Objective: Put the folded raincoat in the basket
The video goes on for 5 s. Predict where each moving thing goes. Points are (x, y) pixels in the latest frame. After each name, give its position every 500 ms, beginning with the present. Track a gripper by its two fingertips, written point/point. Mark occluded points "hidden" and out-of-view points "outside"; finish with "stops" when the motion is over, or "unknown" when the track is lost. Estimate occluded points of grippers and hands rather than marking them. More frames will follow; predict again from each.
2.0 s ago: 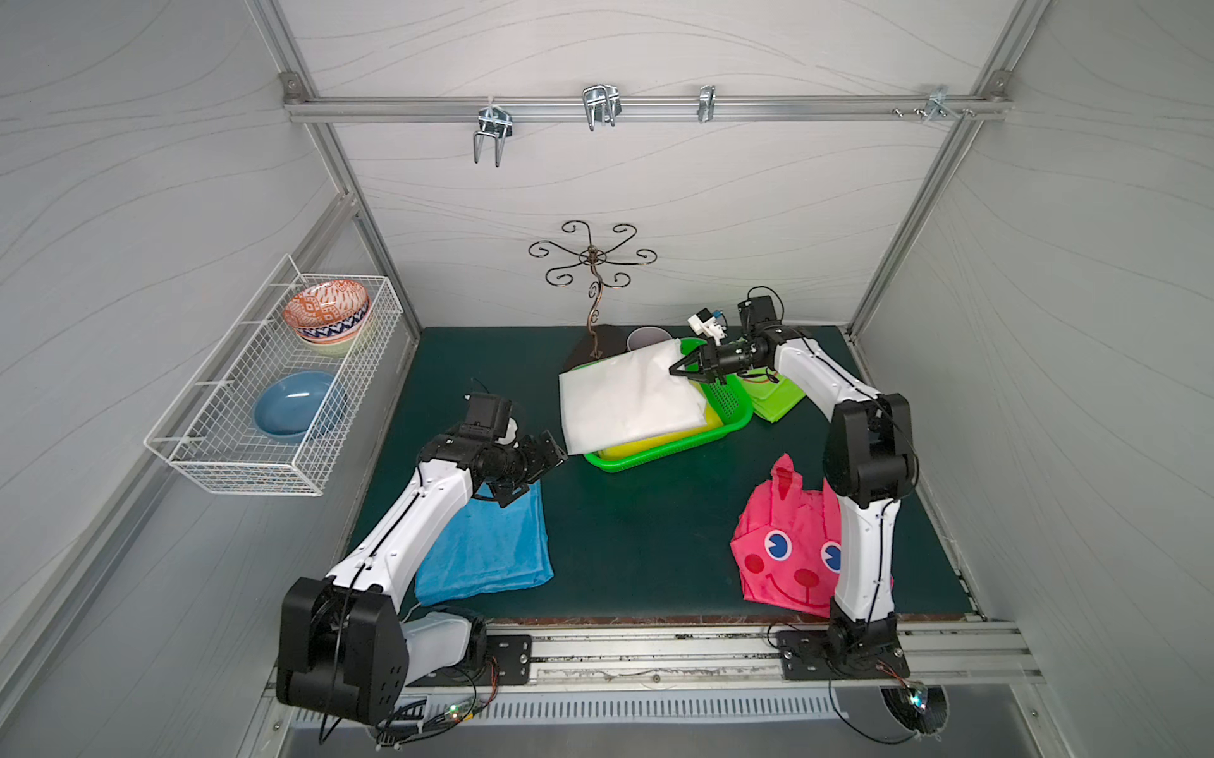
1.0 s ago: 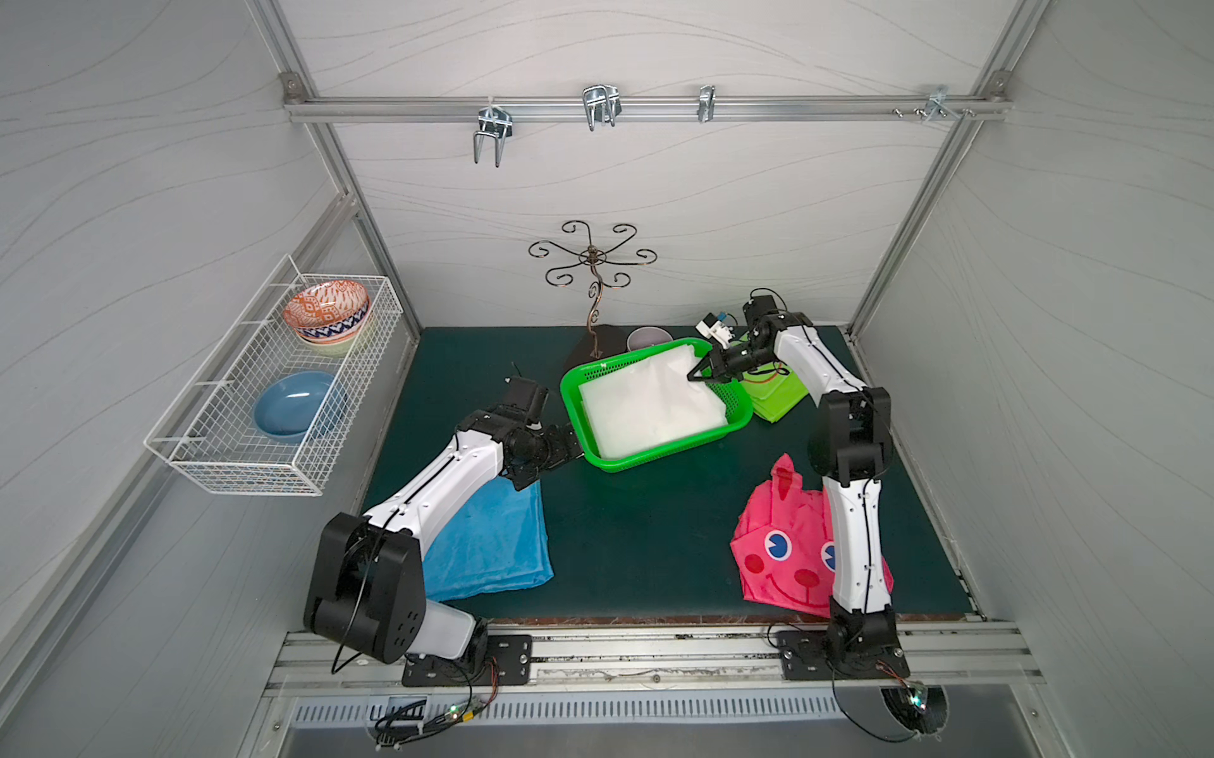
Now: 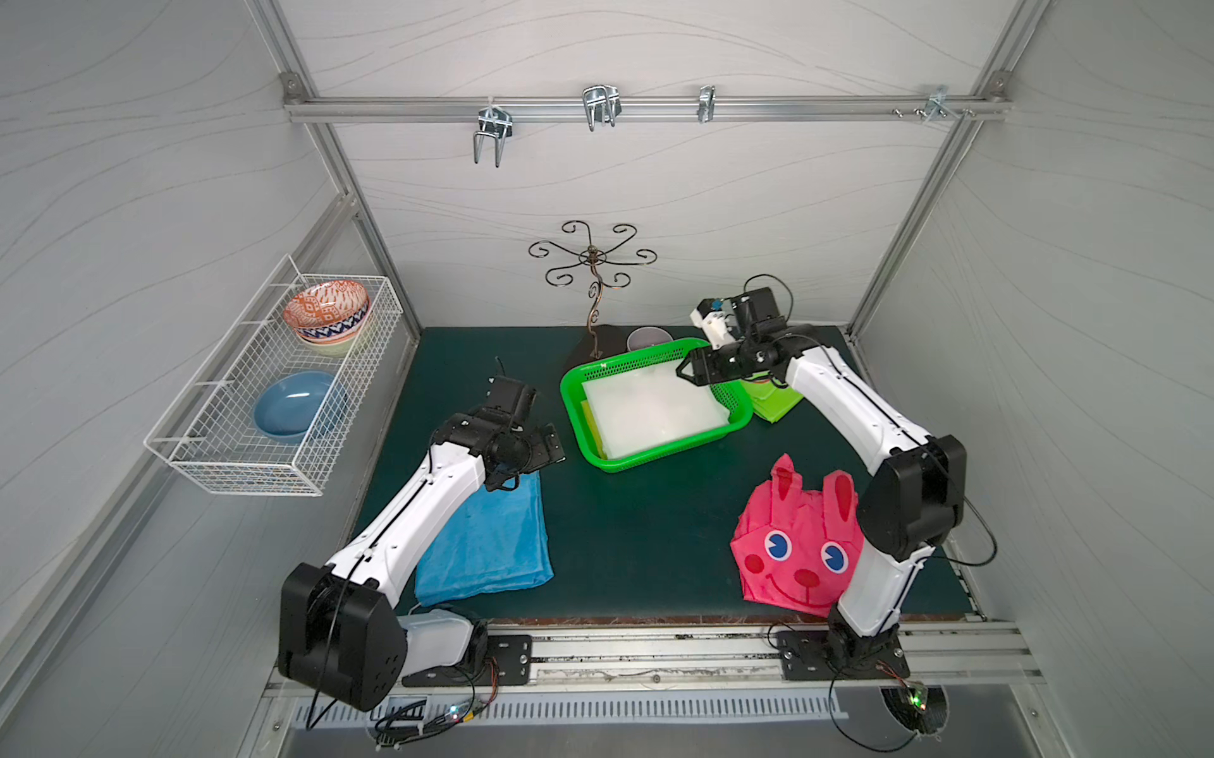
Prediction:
pink bunny raincoat: (808, 544) (808, 544) (808, 544) (808, 544) (808, 544) (808, 544) (805, 543) (800, 541) (795, 539) (785, 536) (761, 531)
robot's left gripper: (510, 470)/(555, 451) (476, 478)/(521, 452) (469, 483)/(516, 458) (477, 483)/(523, 458) (508, 463)/(550, 443) (627, 483)/(668, 495) (669, 511)/(707, 537) (643, 500)/(682, 527) (642, 508)/(680, 534) (653, 509)/(691, 538) (648, 504)/(686, 528)
robot's right gripper: (678, 371)/(698, 367) (629, 420)/(641, 417) (631, 406)/(645, 404) (664, 398)/(679, 398) (675, 378)/(700, 377) (771, 439)/(813, 461) (760, 517)/(792, 546) (702, 526)/(731, 542) (788, 481)/(828, 514) (809, 502)/(843, 538) (757, 478)/(789, 500)

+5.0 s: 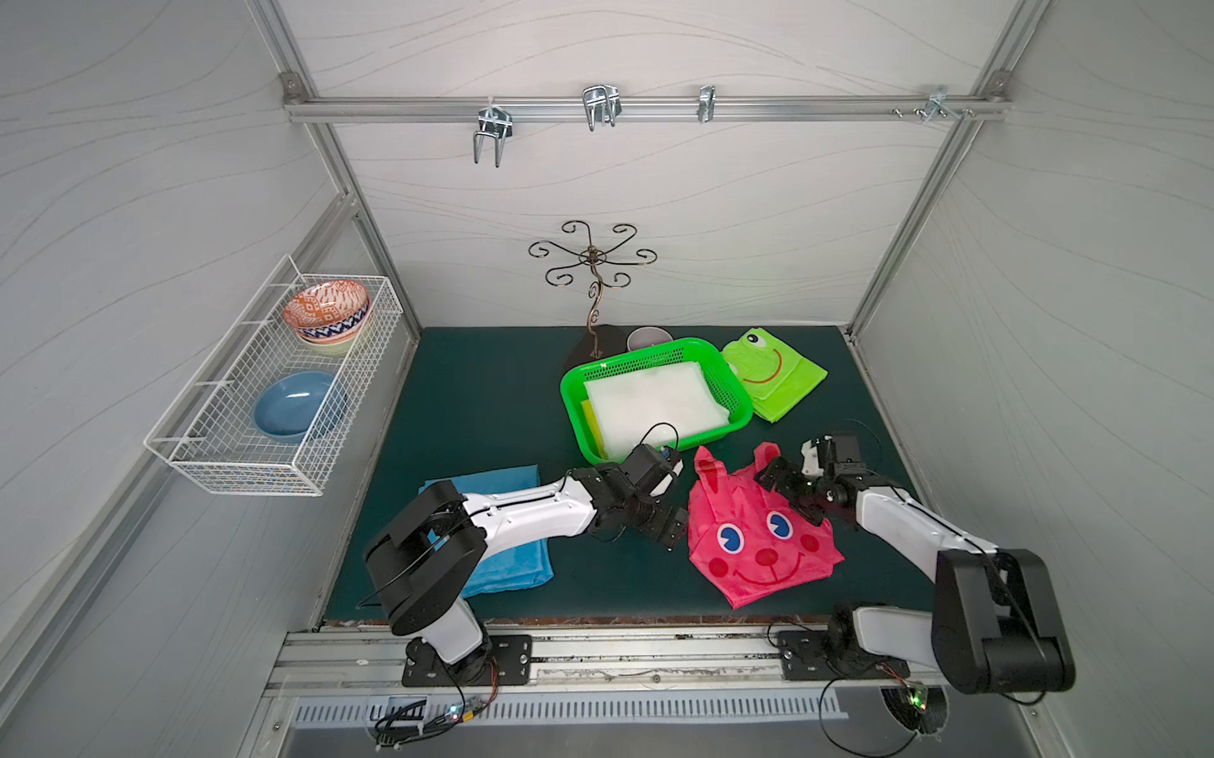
pink bunny raincoat: (761, 531) (761, 531) (761, 531) (763, 532) (764, 531) (748, 523) (741, 523) stops
robot's left gripper: (648, 504)/(686, 528) (661, 516)/(698, 534) (683, 515)/(708, 524) (698, 514)/(712, 517) (707, 512)/(708, 512) (694, 507)/(694, 507) (666, 512)/(695, 528) (647, 500)/(686, 520) (694, 474)/(729, 507) (689, 486)/(722, 516) (688, 486)/(722, 514)
robot's right gripper: (757, 478)/(789, 500) (779, 461)/(817, 486) (783, 459)/(819, 487) (783, 454)/(817, 483) (780, 462)/(814, 493) (789, 458)/(828, 492) (768, 468)/(810, 497) (776, 514)/(807, 549) (763, 522)/(787, 558) (748, 540)/(773, 579) (744, 538)/(759, 569)

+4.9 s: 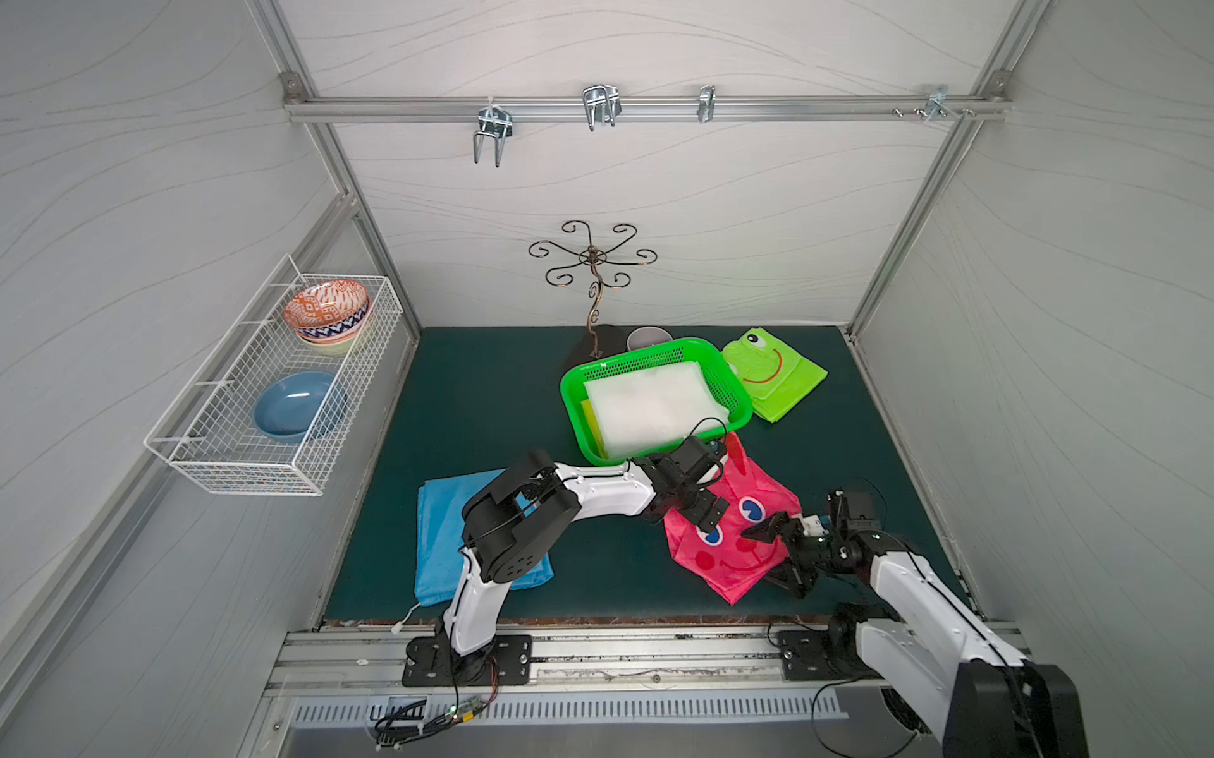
pink bunny raincoat: (734, 521) (732, 511) (740, 489) (749, 462) (749, 417) (691, 369) (638, 343) (634, 351) (632, 361) (635, 372) (640, 383)
robot's left gripper: (687, 486)/(722, 514) (689, 487)/(724, 514) (700, 456)/(735, 488) (681, 446)/(717, 484) (572, 440)/(617, 434) (538, 466)/(584, 451) (539, 470)/(581, 452) (530, 482)/(573, 465) (533, 483)/(576, 465) (533, 484)/(577, 467) (539, 474)/(583, 459)
robot's right gripper: (744, 536)/(762, 574) (753, 541)/(753, 543) (762, 501)/(763, 502) (778, 460)/(779, 461) (785, 399)/(786, 401) (725, 335)/(726, 336) (652, 312)/(653, 313) (640, 318)/(640, 319) (647, 366)/(648, 367) (656, 408)/(657, 409) (663, 415)/(664, 416)

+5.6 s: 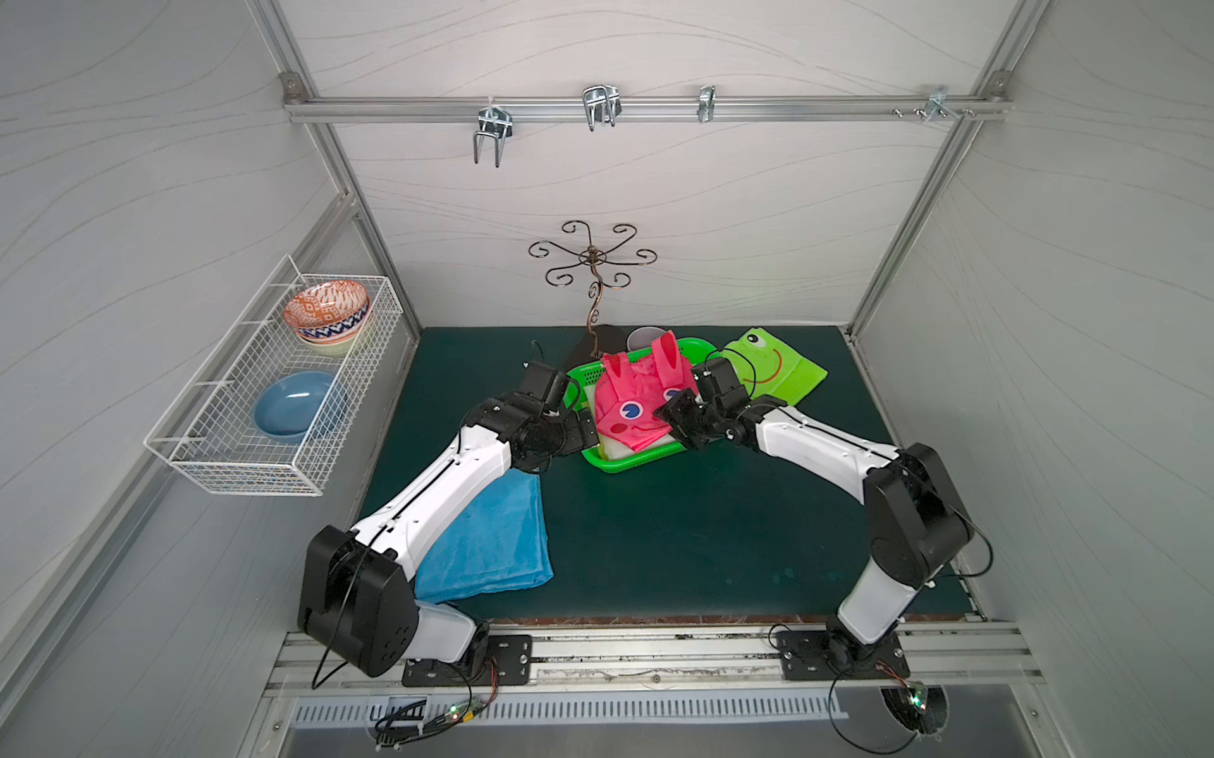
robot's left gripper: (550, 450)/(594, 435) (564, 440)/(605, 425) (630, 432)/(665, 425) (637, 446)/(662, 440) (616, 450)/(643, 445) (559, 426)/(598, 415) (452, 496)/(498, 468) (442, 548)/(477, 509) (445, 565)/(475, 526) stops
robot's right gripper: (655, 412)/(668, 428) (667, 430)/(687, 446) (714, 409)/(721, 412) (691, 429)/(695, 430) (700, 427)/(704, 428) (699, 394)/(708, 397) (603, 519)/(611, 491) (587, 595)/(573, 540) (557, 561)/(536, 524) (529, 567)/(509, 541) (530, 587)/(516, 572)

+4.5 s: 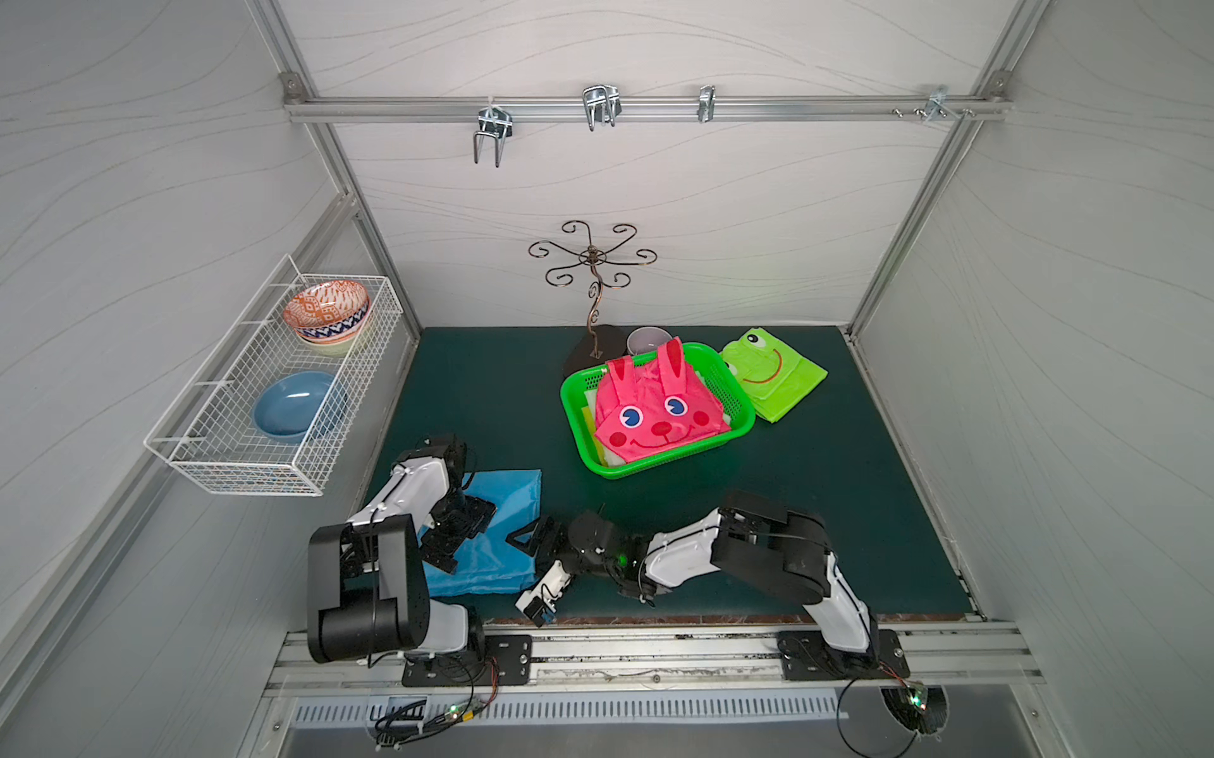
blue folded raincoat: (478, 534) (478, 534) (478, 534) (477, 532) (484, 532) (536, 530) (594, 534) (626, 537) (634, 532) (644, 520) (650, 511)
robot's left gripper: (453, 571)/(482, 532) (450, 566)/(480, 528) (448, 564)/(479, 526) (450, 564)/(481, 526) (451, 564)/(486, 524) (446, 519)/(489, 485) (504, 539)/(541, 505) (552, 569)/(578, 546) (582, 561)/(610, 545) (623, 480)/(652, 512) (624, 510)/(636, 566)
robot's right gripper: (529, 567)/(509, 541) (530, 587)/(516, 572) (543, 613)/(521, 585) (526, 590)/(506, 564) (527, 581)/(527, 580) (573, 568)/(573, 568) (636, 565)/(636, 565) (676, 544)/(676, 544) (686, 537)/(686, 537) (692, 497)/(692, 497) (700, 487)/(700, 487)

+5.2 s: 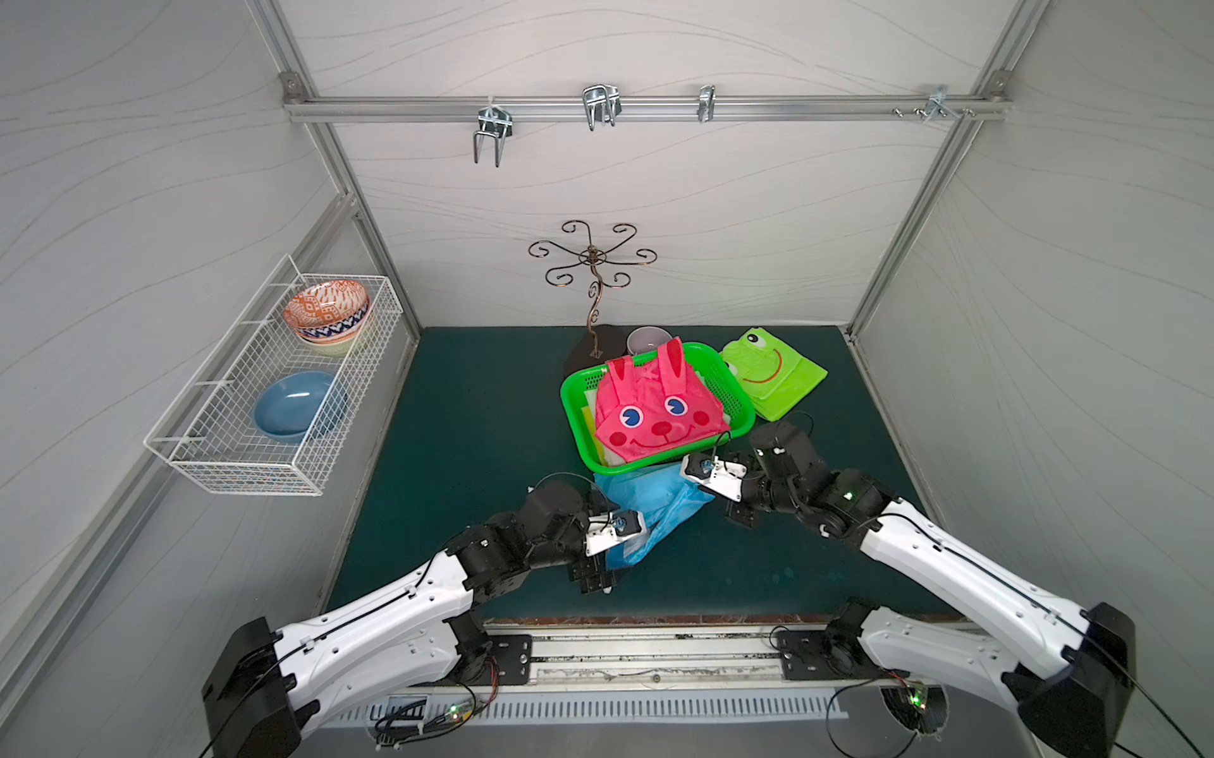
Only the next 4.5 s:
blue folded raincoat: (651, 508) (654, 502) (654, 500) (658, 494) (668, 483) (673, 468) (662, 440) (667, 414) (664, 407) (659, 400)
robot's left gripper: (621, 510)/(632, 567) (634, 521)/(641, 580) (621, 495)/(635, 549) (618, 514)/(624, 542) (609, 508)/(610, 509) (621, 448)/(622, 449) (617, 407)/(617, 409) (615, 380)/(616, 381) (613, 377)/(614, 378) (610, 370)/(610, 371)
robot's right gripper: (701, 484)/(701, 484) (704, 476)/(704, 476) (704, 475)/(704, 475) (705, 474)/(705, 474) (705, 482)/(705, 482) (712, 421)/(712, 421) (709, 383)/(709, 383) (696, 345)/(696, 345) stops

